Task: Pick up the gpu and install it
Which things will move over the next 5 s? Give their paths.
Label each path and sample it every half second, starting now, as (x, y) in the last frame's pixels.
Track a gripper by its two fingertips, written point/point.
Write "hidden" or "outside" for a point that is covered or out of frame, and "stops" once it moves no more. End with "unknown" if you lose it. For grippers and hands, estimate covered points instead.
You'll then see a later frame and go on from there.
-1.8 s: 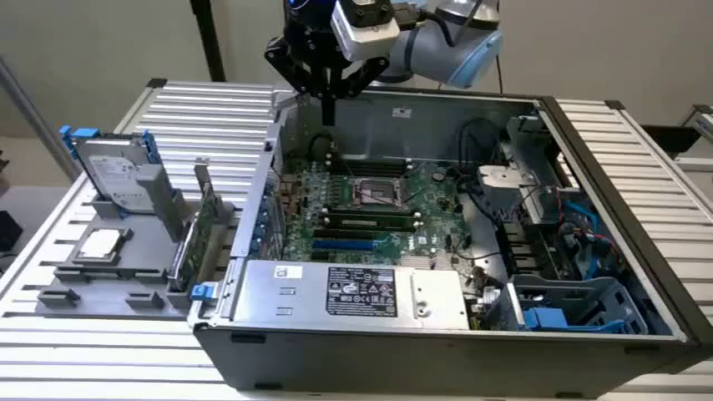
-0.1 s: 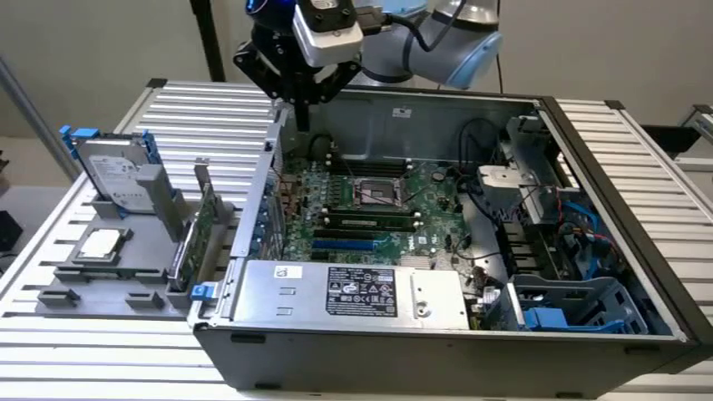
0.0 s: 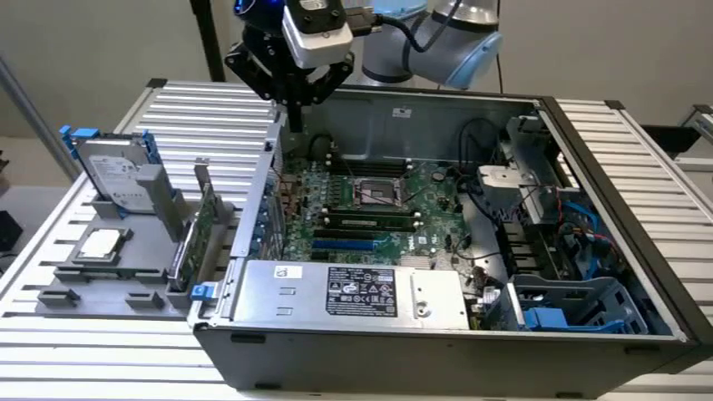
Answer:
gripper: (300, 128)/(300, 128) (280, 131)/(280, 131) (264, 135)/(264, 135) (247, 138)/(247, 138) (226, 142)/(226, 142) (205, 146)/(205, 146) (184, 149)/(184, 149) (165, 154)/(165, 154) stops

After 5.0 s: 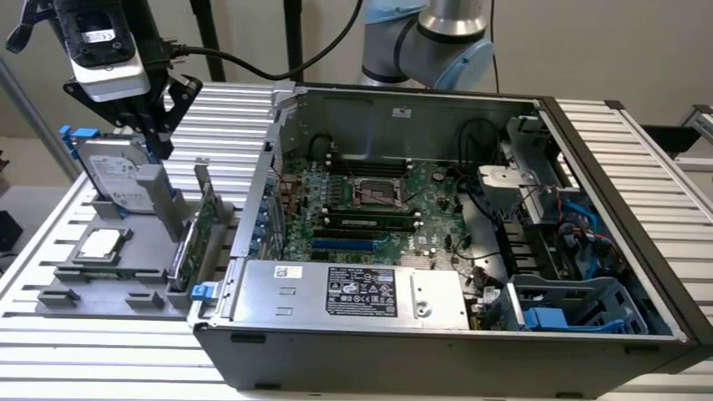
gripper: (164, 155)/(164, 155) (198, 148)/(122, 144) (199, 155)/(124, 150) (201, 165)/(128, 160) (202, 180)/(130, 175) (203, 188)/(131, 183) (204, 196)/(133, 191) (206, 203)/(136, 198) (208, 208)/(139, 204) (210, 214)/(142, 209) (213, 219)/(146, 215)

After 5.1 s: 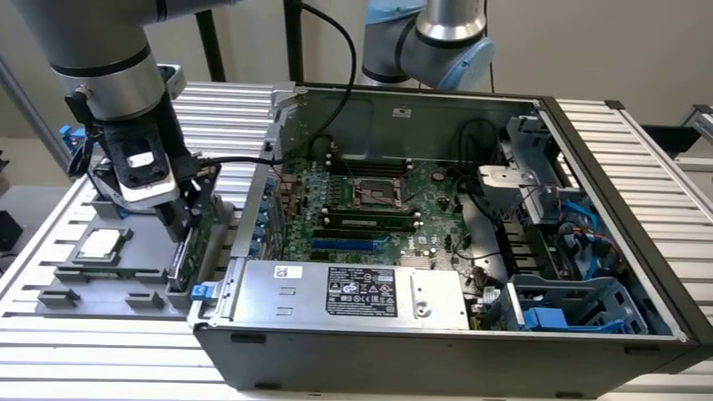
gripper: (214, 220)/(147, 216) (216, 225)/(151, 221) (218, 230)/(154, 226) (219, 231)/(156, 227) (220, 231)/(156, 227) (220, 230)/(157, 226) (220, 230)/(157, 226) (192, 234)/(192, 234) stops

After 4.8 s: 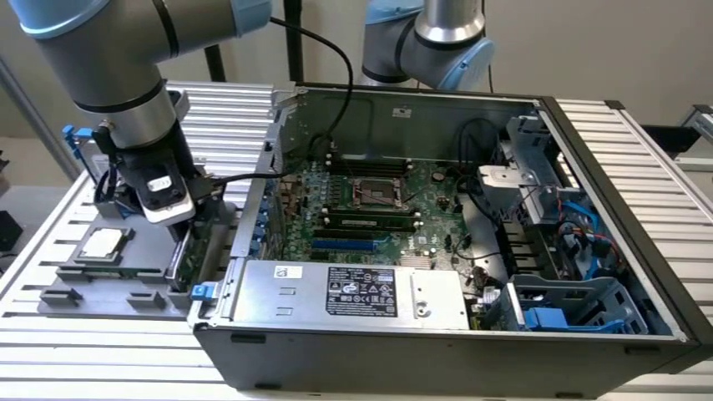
green graphics card: (193, 235) (192, 234) (192, 232) (190, 228) (186, 220) (183, 209) (181, 196) (178, 184) (176, 171) (176, 159) (190, 146)
gripper: (190, 234)/(190, 234) (190, 234)/(190, 234) (190, 234)/(190, 234) (188, 229)/(188, 229) (183, 218)/(183, 218) (177, 204)/(177, 204) (171, 191)/(171, 191) (166, 176)/(166, 176) (164, 161)/(164, 161) (176, 144)/(176, 144) (191, 129)/(191, 129)

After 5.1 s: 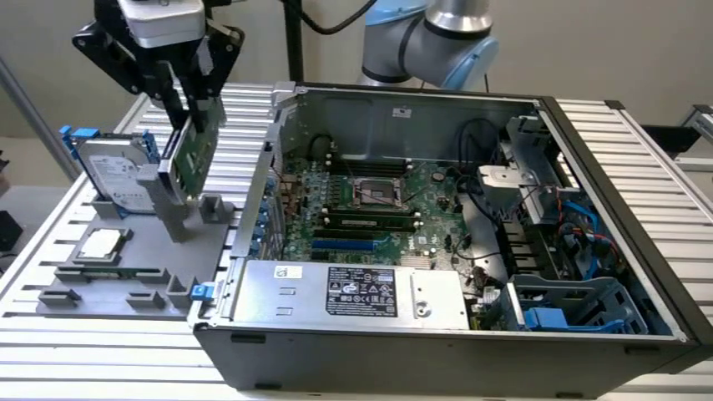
green graphics card: (193, 144) (210, 133) (239, 133) (268, 137) (294, 145) (319, 152) (346, 158) (371, 161) (390, 162) stops
gripper: (194, 125)/(194, 125) (211, 111)/(211, 111) (241, 111)/(241, 111) (272, 113)/(272, 113) (298, 119)/(298, 119) (322, 127)/(322, 127) (344, 135)/(344, 135) (370, 140)/(370, 140) (389, 143)/(389, 143) stops

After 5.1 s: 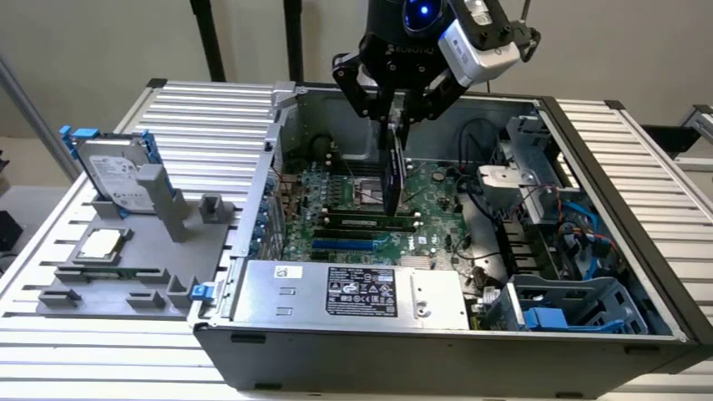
gripper: (390, 144)/(390, 144) (390, 144)/(390, 144) (391, 146)/(391, 146) (391, 147)/(391, 147) (391, 150)/(391, 150) (391, 153)/(391, 153) (390, 155)/(390, 155) (388, 159)/(388, 159) (387, 162)/(387, 162) (386, 165)/(386, 165) (386, 170)/(386, 170)

